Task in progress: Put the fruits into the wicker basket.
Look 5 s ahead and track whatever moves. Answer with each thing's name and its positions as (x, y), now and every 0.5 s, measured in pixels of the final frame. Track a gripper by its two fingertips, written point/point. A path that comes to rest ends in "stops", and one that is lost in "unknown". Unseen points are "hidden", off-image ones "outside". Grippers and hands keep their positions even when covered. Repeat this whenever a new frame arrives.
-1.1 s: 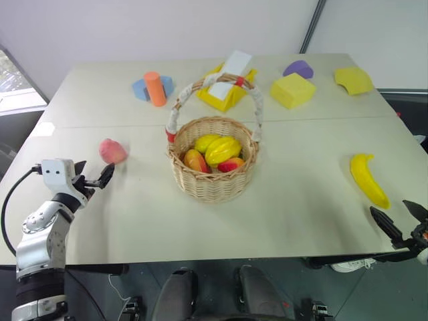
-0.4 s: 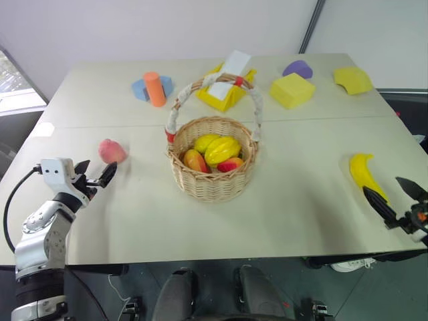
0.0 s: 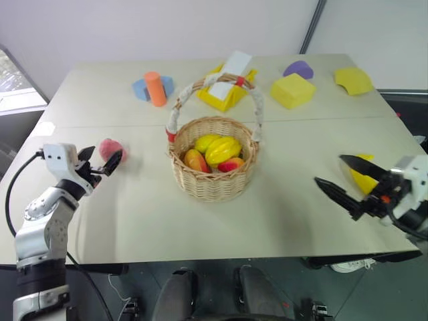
pink peach: (112, 151) (112, 151) (112, 151) (123, 151) (197, 152) (217, 164) hidden hidden (213, 172) stops
yellow banana: (367, 179) hidden (367, 179) (367, 179) (367, 179) hidden (367, 179) (368, 175) (289, 145) (217, 140) (214, 151)
left gripper: (95, 146)/(122, 149) (98, 147)/(124, 149) (102, 143)/(127, 146) (112, 141)/(135, 148) (192, 132)/(214, 152) (226, 135)/(248, 160) (253, 152)/(272, 186) (252, 152)/(270, 185) (191, 147)/(208, 174) (183, 145)/(201, 171) (185, 144)/(205, 168)
right gripper: (314, 177)/(339, 156) (249, 181)/(266, 142) (248, 194)/(263, 155) (248, 182)/(265, 144) (267, 165)/(287, 133) (300, 158)/(330, 139) (344, 182)/(376, 170) (356, 179)/(372, 172) (285, 163)/(300, 152) (218, 158)/(232, 142) (224, 160)/(240, 135)

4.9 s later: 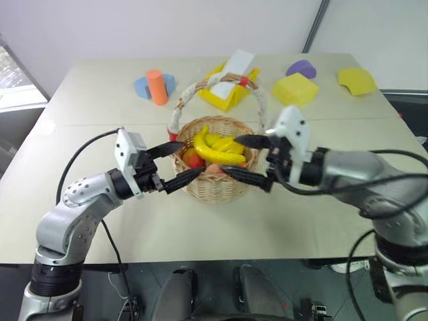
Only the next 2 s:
pink peach: (213, 172) (213, 172) (213, 176) (299, 132) hidden
yellow banana: (214, 150) (212, 151) (215, 157) (313, 117) (346, 116)
wicker basket: (213, 151) (213, 151) (216, 153) (316, 119) (347, 115)
left gripper: (185, 144)/(205, 169) (185, 145)/(204, 168) (190, 146)/(210, 168) (199, 144)/(218, 166) (193, 142)/(213, 163)
right gripper: (219, 167)/(233, 139) (244, 134)/(266, 120) (251, 128)/(263, 124) (357, 112)/(364, 108) (381, 118)/(388, 116)

